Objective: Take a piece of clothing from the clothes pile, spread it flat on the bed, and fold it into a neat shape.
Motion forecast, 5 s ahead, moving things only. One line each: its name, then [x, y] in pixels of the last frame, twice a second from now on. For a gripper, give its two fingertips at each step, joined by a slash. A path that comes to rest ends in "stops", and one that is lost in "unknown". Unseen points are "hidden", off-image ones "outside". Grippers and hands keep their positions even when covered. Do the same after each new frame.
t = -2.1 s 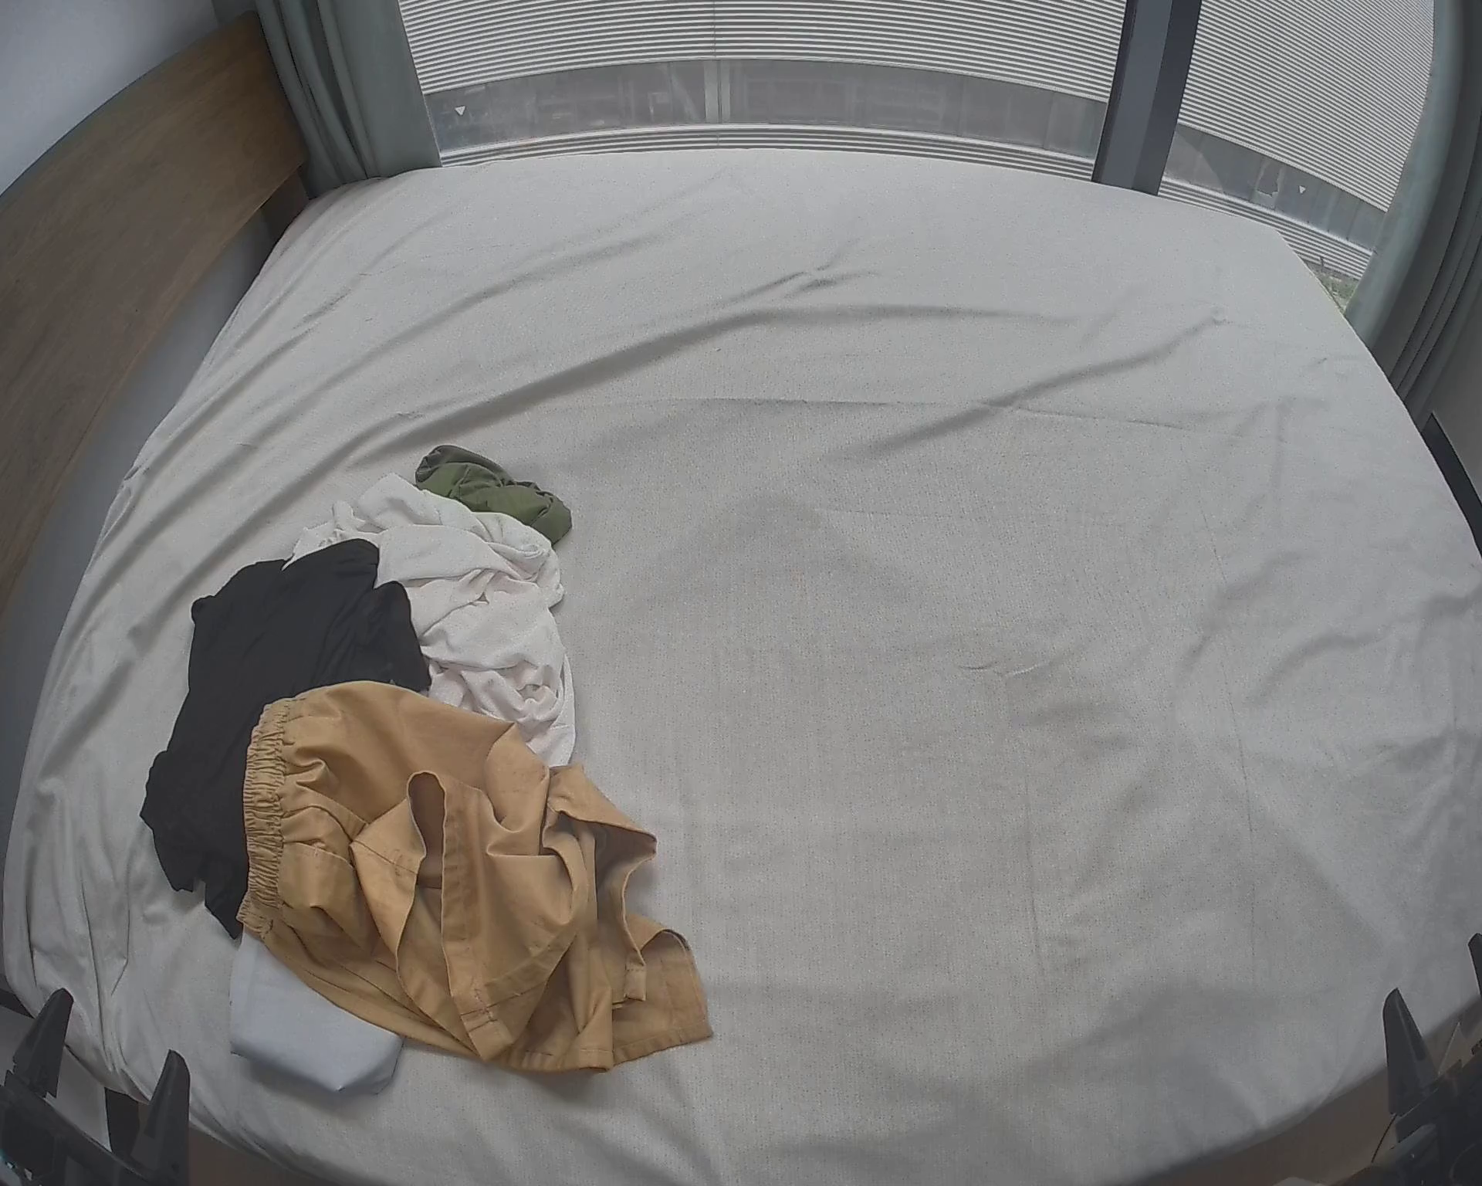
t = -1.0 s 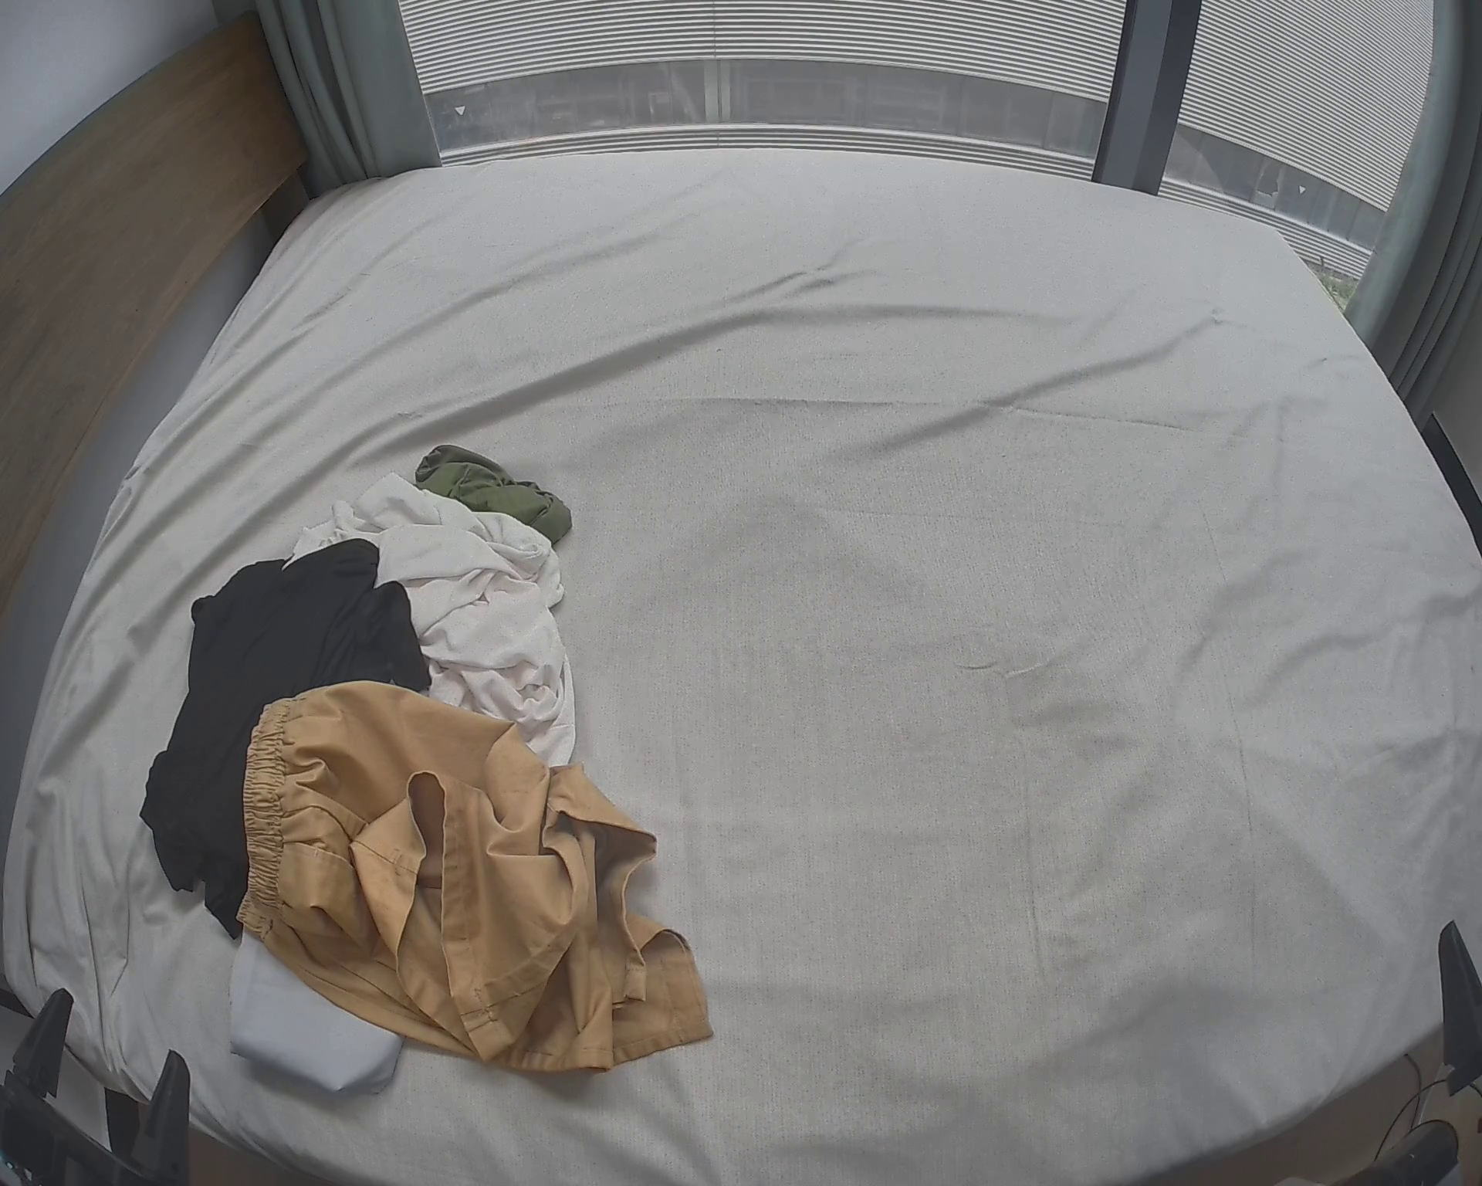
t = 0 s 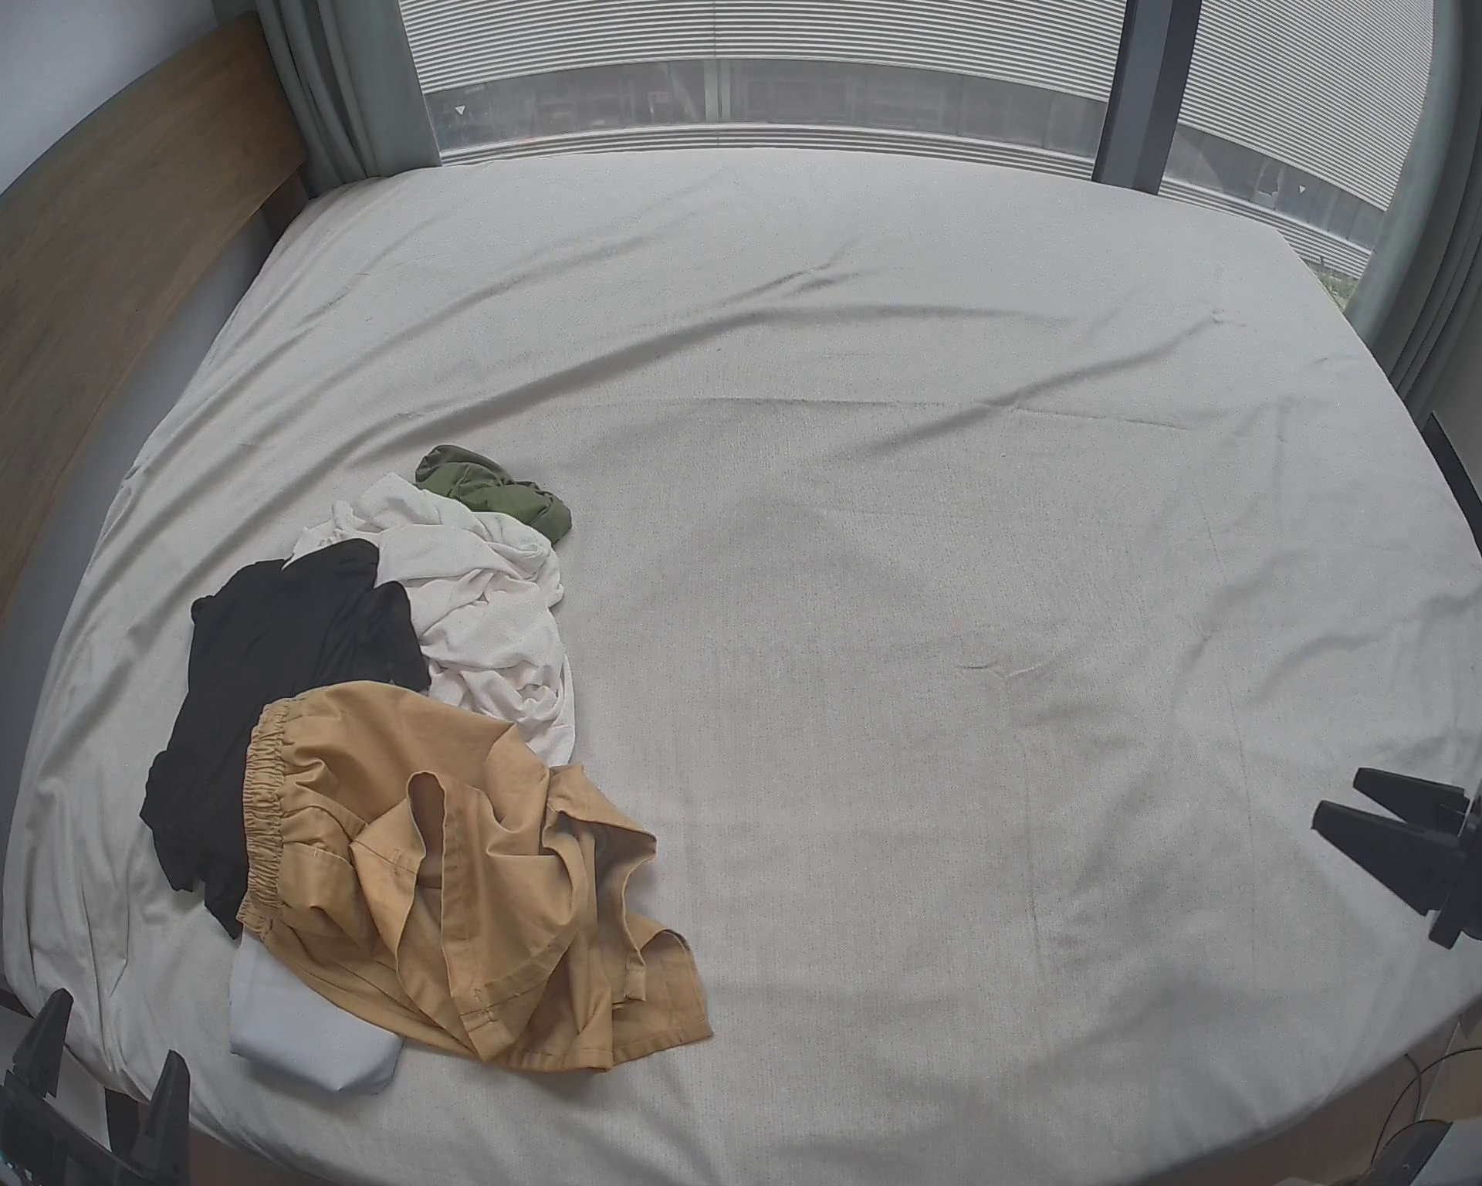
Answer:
robot's right gripper: [1315, 801]/[1354, 767] [1153, 846]/[1214, 801] [978, 919]/[1064, 867] [830, 947]/[926, 895] [743, 984]/[842, 934] [661, 1006]/[760, 955] [618, 1033]/[715, 983] [611, 1037]/[686, 997] [658, 1003]/[663, 1001] [642, 1007]/[736, 966] [632, 1012]/[706, 979]

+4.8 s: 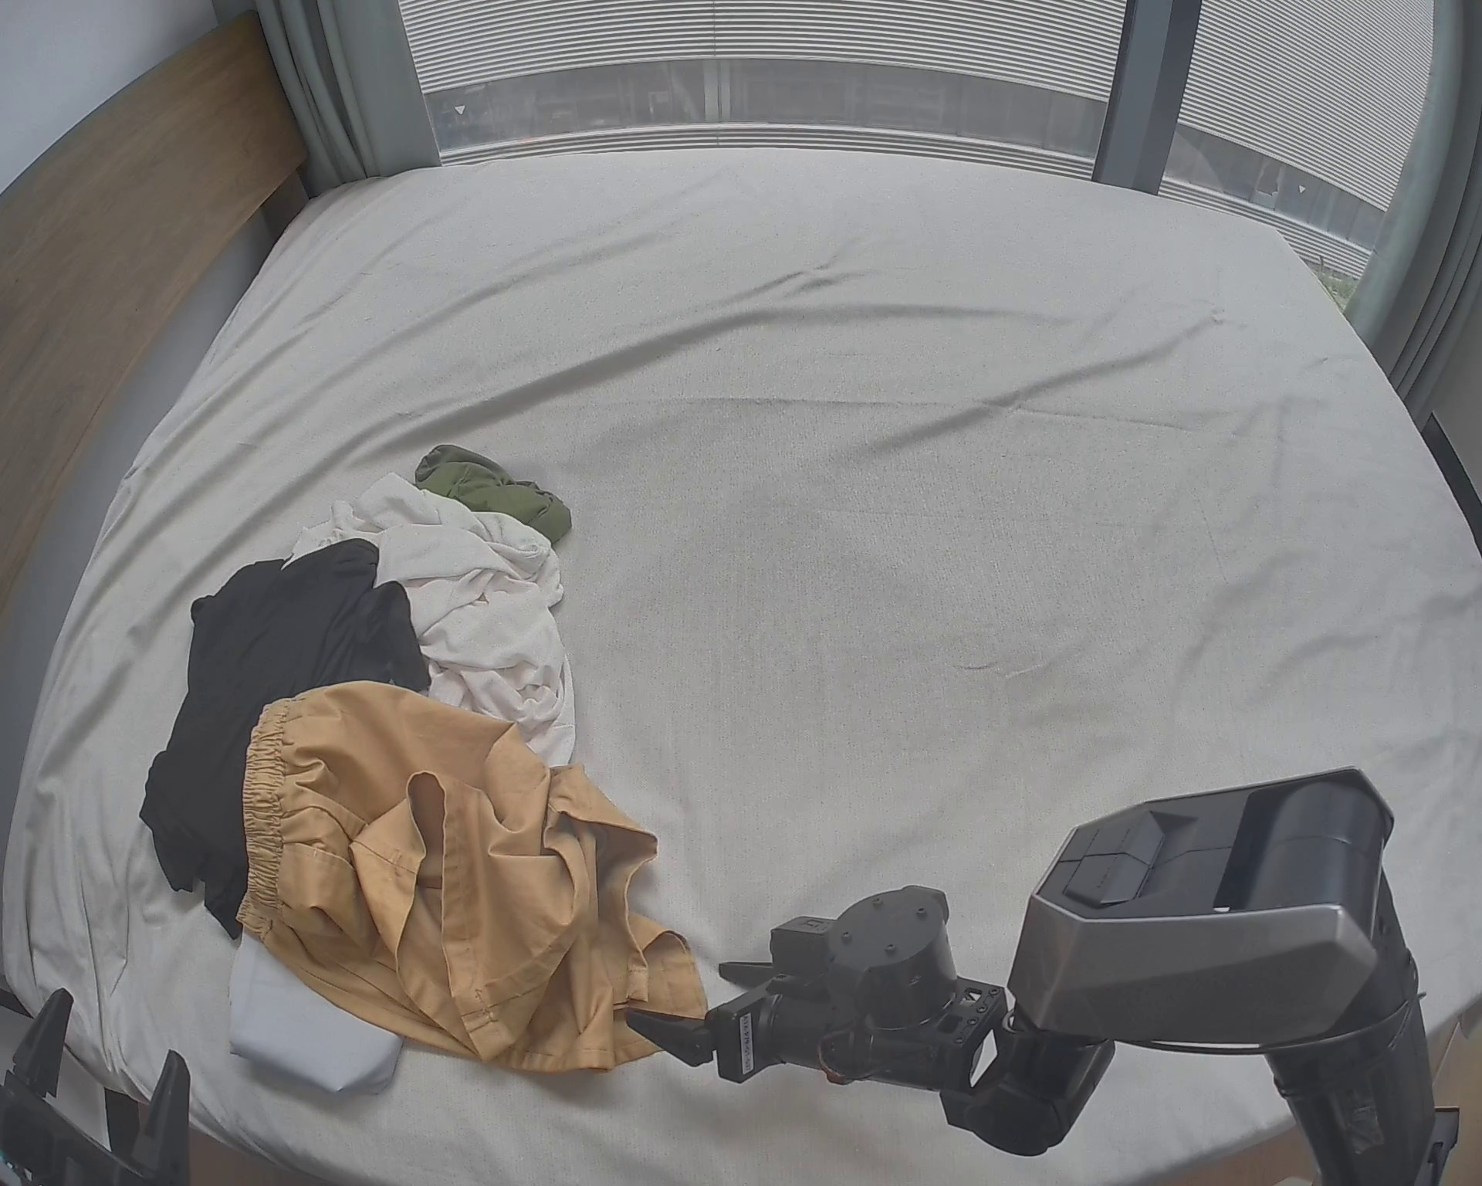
tan shorts: [461, 878] [461, 878] [467, 882] [489, 888] [525, 891] [581, 905] [637, 921] [684, 932] [728, 941] [772, 950] [796, 955]
robot's right gripper: [629, 1012]/[722, 972] [661, 1007]/[666, 1005] [702, 990]/[707, 987] [777, 977]/[782, 975] [867, 958]/[872, 956] [933, 962]/[938, 960] [995, 964]/[1000, 963] [1053, 934]/[1058, 933] [1088, 925]/[1093, 924] [1145, 955]/[1150, 954] [1179, 951]/[1183, 950]

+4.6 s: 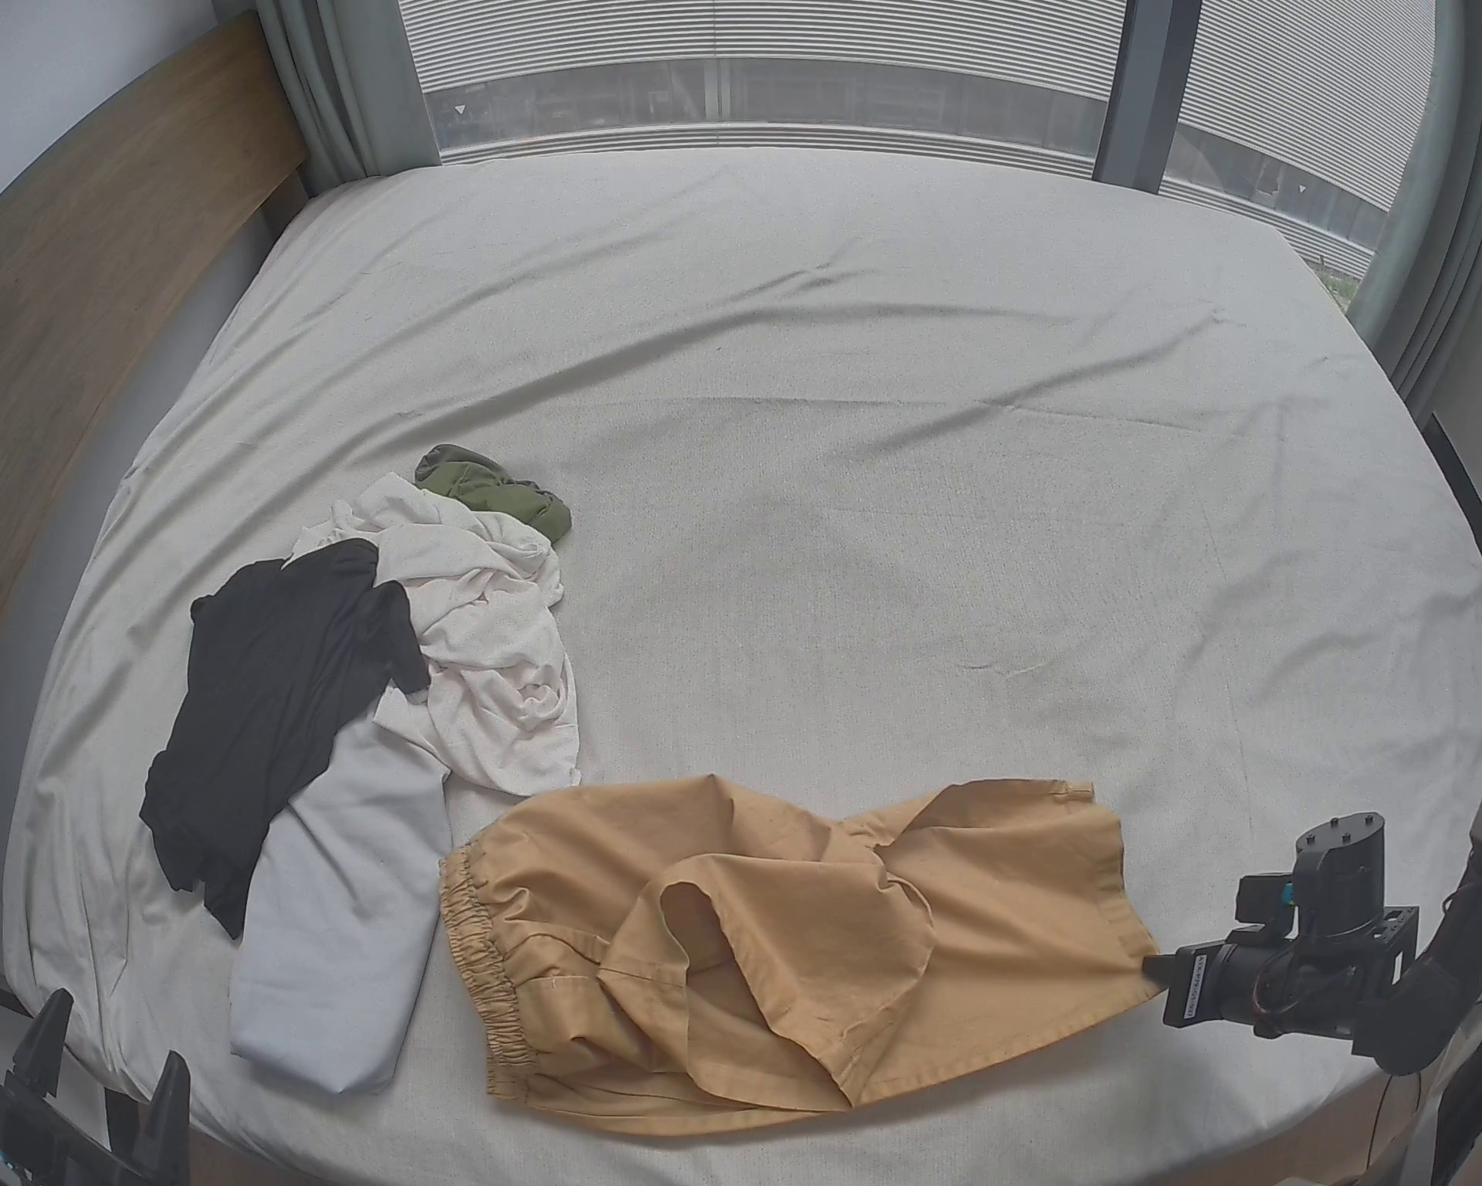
tan shorts: [780, 952] [800, 956] [820, 959] [831, 961] stops
robot's right gripper: [1153, 956]/[1158, 956] [1185, 954]/[1190, 953] [1201, 958]/[1205, 958] [1172, 927]/[1257, 920] [1109, 885]/[1193, 843] [991, 890]/[1086, 831] [827, 952]/[934, 878] [730, 1023]/[836, 946] [691, 1056]/[795, 983] [667, 1043]/[771, 974] [661, 1024]/[742, 974]

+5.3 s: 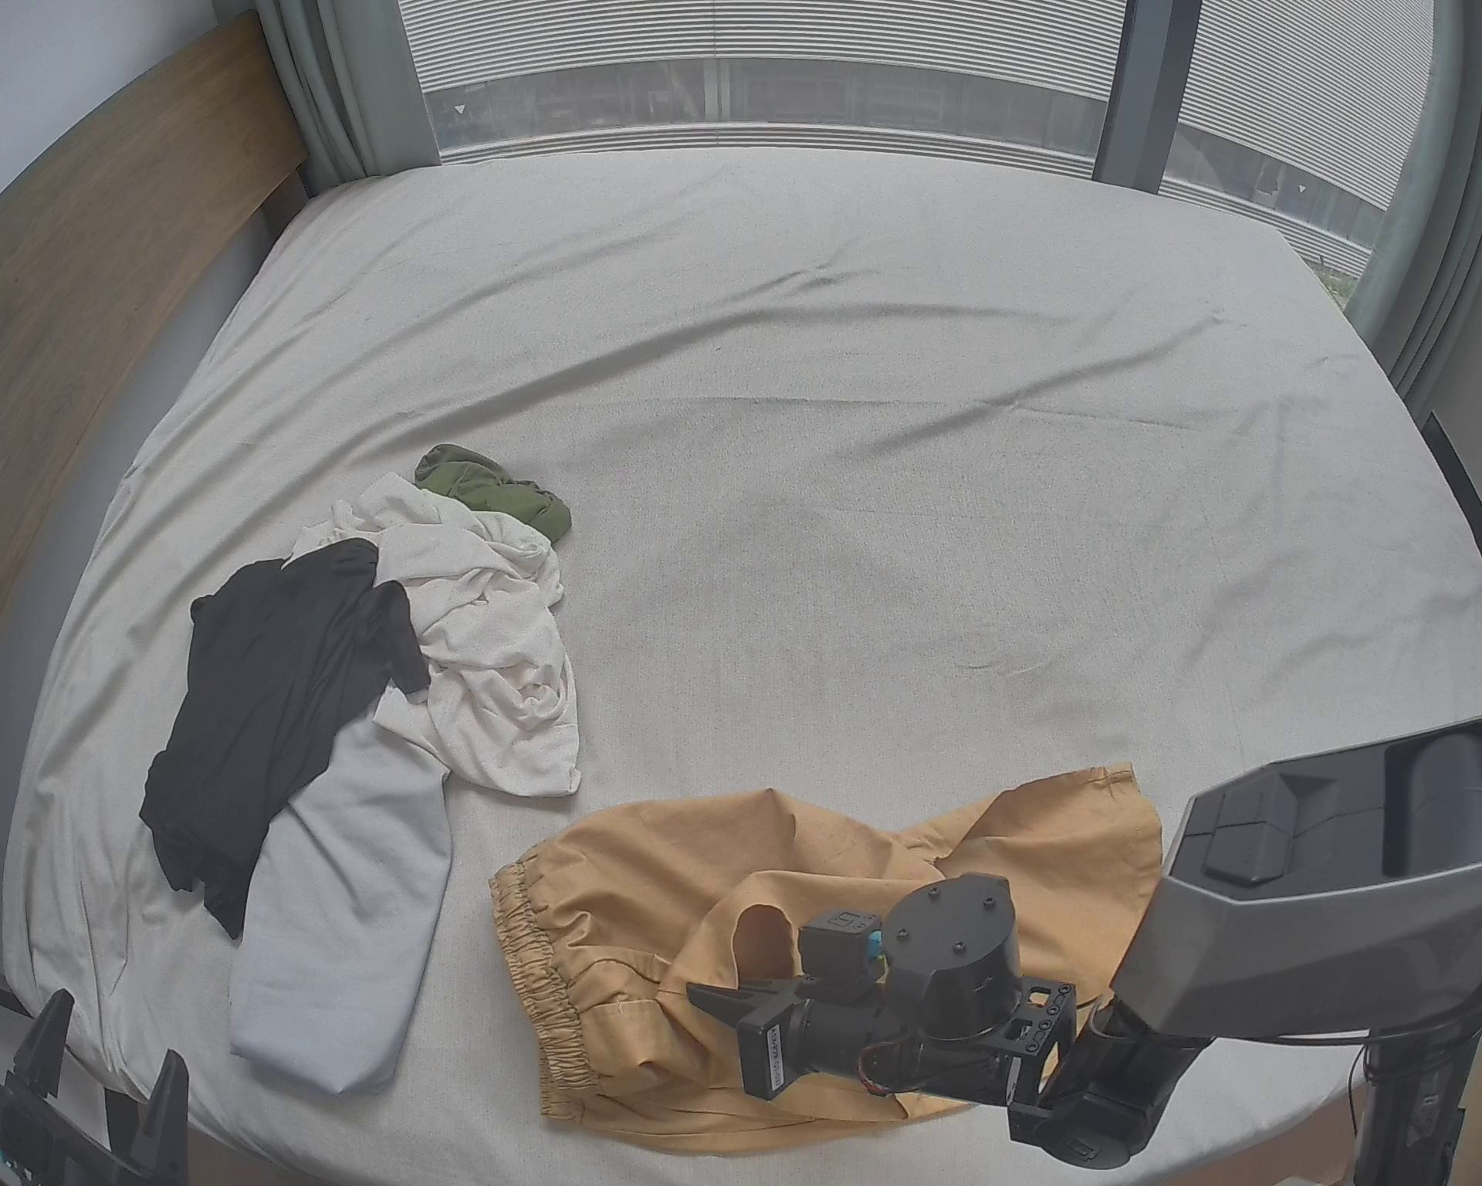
robot's right gripper: [690, 983]/[695, 980] [796, 956]/[802, 953] [907, 912]/[912, 910] [1011, 897]/[1015, 895] [1059, 857]/[1062, 855] [1018, 896]/[1028, 893] [936, 914]/[995, 889] [932, 963]/[987, 924] [932, 979]/[986, 935] [937, 966]/[965, 946] [956, 949]/[959, 947]

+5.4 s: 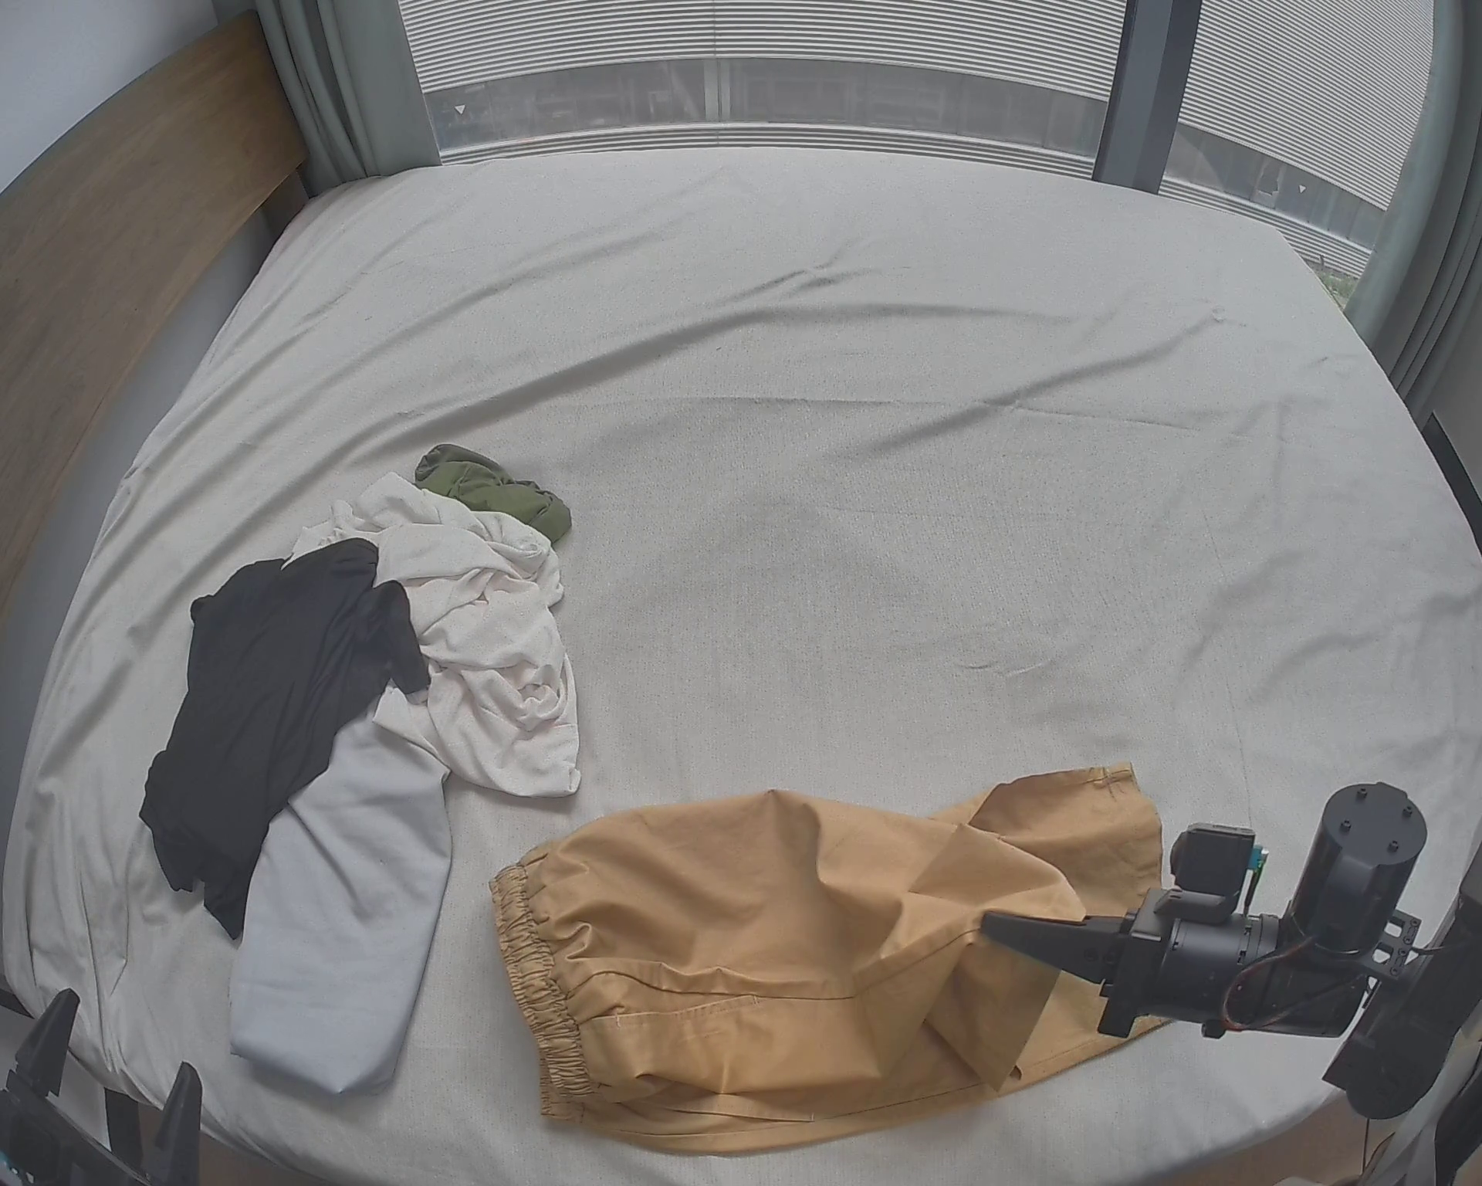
robot's left gripper: [74, 991]/[185, 1065] [73, 990]/[185, 1065] outside [194, 681]/[248, 737] [338, 848]/[416, 912] [397, 992]/[475, 1055] [448, 998]/[525, 1058] [501, 977]/[581, 1032] [536, 1044]/[618, 1090] [580, 1021]/[661, 1059] [609, 1039]/[690, 1072]
robot's right gripper: [992, 912]/[995, 910] [1021, 875]/[1023, 874] [1030, 861]/[1032, 860] [1087, 818]/[1088, 816] [1102, 773]/[1104, 772] [1077, 771]/[1079, 771] [1094, 764]/[1095, 764] stops

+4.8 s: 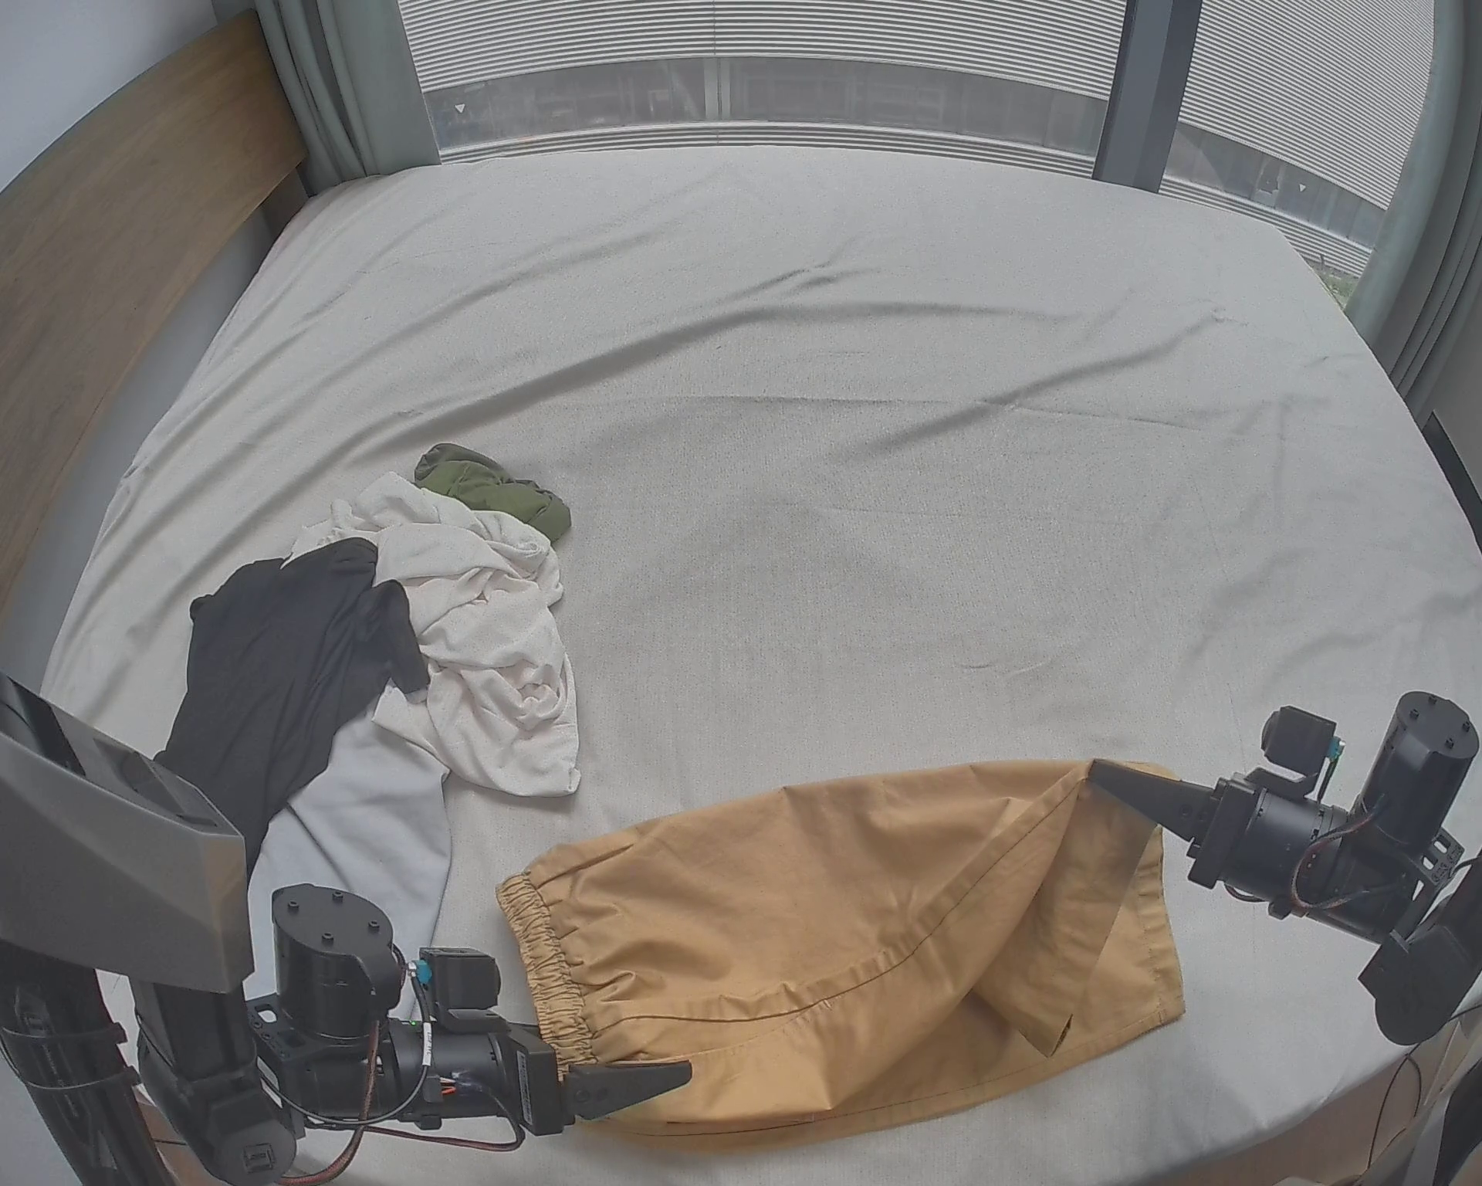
tan shorts: [843, 945] [843, 945] [845, 940] [843, 927] [841, 913] [845, 887] [851, 858] [854, 826] [852, 815] stops
robot's left gripper: [604, 1035]/[686, 1069] [613, 1041]/[681, 1067] [630, 1014]/[635, 1016] [602, 880]/[607, 881] [569, 792]/[573, 793] [546, 707]/[549, 707] [536, 641]/[539, 641] [523, 599]/[527, 599] [525, 598]/[529, 597] [518, 621]/[521, 620] [503, 632]/[506, 632]
robot's right gripper: [1097, 764]/[1099, 764] [1098, 764]/[1099, 764] [1102, 758]/[1104, 758] [1123, 739]/[1125, 739] [1151, 715]/[1152, 715] [1174, 703]/[1174, 703] [1206, 679]/[1206, 679] [1242, 653]/[1242, 653] [1240, 613]/[1240, 614] [1237, 598]/[1237, 599] [1251, 575]/[1251, 576]

